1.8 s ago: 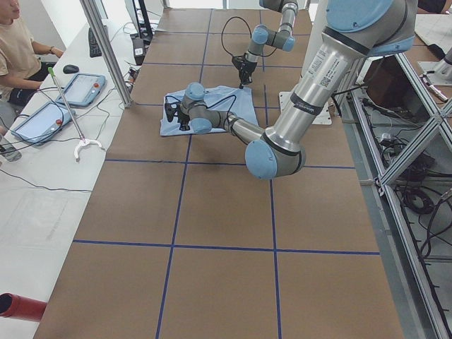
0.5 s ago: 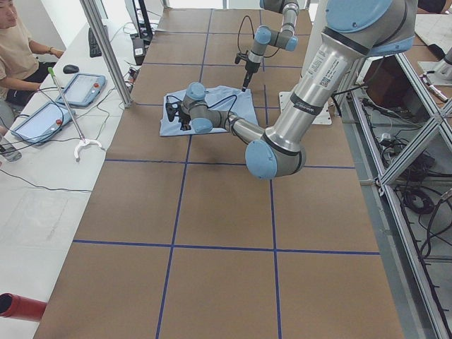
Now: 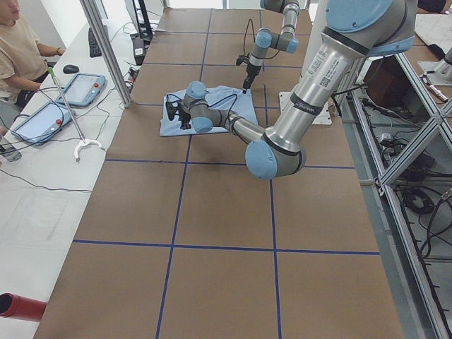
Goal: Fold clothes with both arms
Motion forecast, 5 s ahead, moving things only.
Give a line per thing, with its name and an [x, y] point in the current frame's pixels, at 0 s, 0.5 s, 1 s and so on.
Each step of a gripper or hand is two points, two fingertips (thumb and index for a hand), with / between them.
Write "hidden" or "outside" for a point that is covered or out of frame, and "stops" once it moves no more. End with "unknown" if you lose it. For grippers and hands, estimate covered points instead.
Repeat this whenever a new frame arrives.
hand on the right: [62, 49]/[64, 54] [58, 46]/[61, 51] [54, 43]/[58, 48] [50, 40]/[54, 45] [31, 26]/[33, 28] [12, 13]/[11, 10] [4, 6]/[0, 2] [4, 6]/[0, 2] [5, 7]/[1, 3] [24, 26]/[23, 27] [43, 45]/[45, 50]
robot's left gripper: [182, 128]/[180, 121] [182, 128]/[180, 120] [182, 127]/[180, 120] [182, 127]/[180, 120] [182, 127]/[180, 119] [182, 126]/[181, 118] [184, 126]/[182, 119] [190, 122]/[188, 114] [228, 118]/[224, 109] [258, 126]/[252, 118] [265, 127]/[259, 120]

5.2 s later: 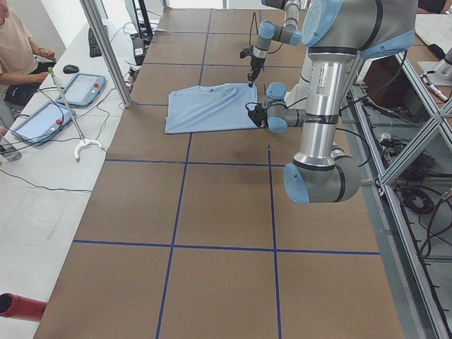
light blue shirt: [213, 108] [213, 108] [213, 108] [213, 108] [214, 107] [218, 106] [225, 103] [226, 103] [225, 103] [223, 103] [217, 104]
hand on the left: [51, 72]/[54, 75] [33, 40]/[33, 38] [17, 10]/[15, 4] [21, 12]/[22, 7] [33, 36]/[36, 35] [47, 71]/[50, 74] outside outside outside outside outside
hand on the right: [52, 52]/[54, 60] [57, 53]/[59, 58] [61, 53]/[63, 57] [61, 53]/[63, 57] [60, 53]/[62, 58] [58, 55]/[60, 60] [54, 56]/[56, 62] [55, 56]/[57, 62] [57, 56]/[59, 61] stops
robot's left gripper: [265, 127]/[258, 120] [265, 128]/[259, 121] [265, 127]/[260, 121] [263, 125]/[262, 124] [262, 121]/[262, 121] [265, 110]/[265, 110] [269, 104]/[269, 104] [274, 104]/[274, 104] [273, 102]/[273, 102] [255, 96]/[254, 96] [228, 98]/[228, 98]
robot's right gripper: [251, 87]/[251, 87] [251, 87]/[251, 87] [251, 87]/[251, 87] [251, 87]/[251, 87] [251, 87]/[251, 86] [254, 82]/[254, 82] [265, 78]/[265, 78] [271, 80]/[272, 80] [269, 78]/[269, 78] [252, 72]/[252, 72] [225, 75]/[226, 75]

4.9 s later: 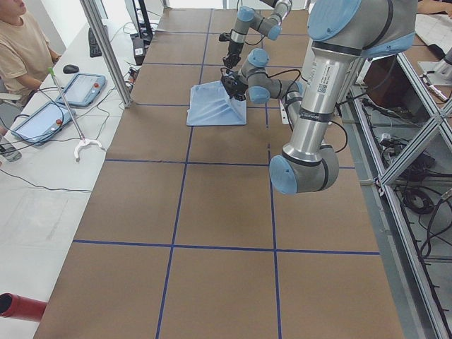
hand on the right: [59, 56]/[61, 60] [58, 56]/[60, 61] [58, 56]/[59, 61] [54, 57]/[54, 64] [52, 58]/[53, 65] [49, 58]/[51, 66] [52, 56]/[54, 63] [57, 54]/[59, 60] stops
robot's left gripper: [231, 98]/[231, 97] [206, 105]/[206, 105] [184, 122]/[183, 120] [171, 128]/[170, 120] [163, 144]/[165, 136] [148, 187]/[154, 177] [148, 215]/[157, 196] [159, 222]/[168, 199] [176, 229]/[187, 207] stops
robot's right gripper: [229, 74]/[229, 74] [208, 79]/[209, 79] [193, 86]/[195, 85] [178, 77]/[187, 72] [183, 56]/[188, 50] [191, 30]/[192, 24] [202, 25]/[201, 19] [203, 24]/[203, 18] [206, 22]/[206, 16] [210, 20]/[210, 14] [211, 21]/[211, 15]

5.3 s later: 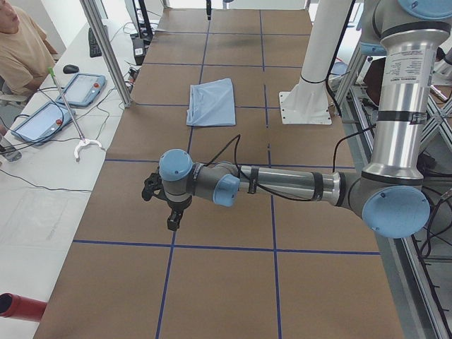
white and green reacher tool: [71, 113] [71, 113] [71, 113] [71, 113] [68, 110] [58, 101] [39, 88] [47, 101] [54, 105] [60, 107] [66, 108]
hand on the left: outside outside outside [40, 60]/[42, 64] [42, 63]/[47, 69] [44, 66]/[49, 73] [45, 66]/[50, 72] [48, 67]/[53, 73] stops

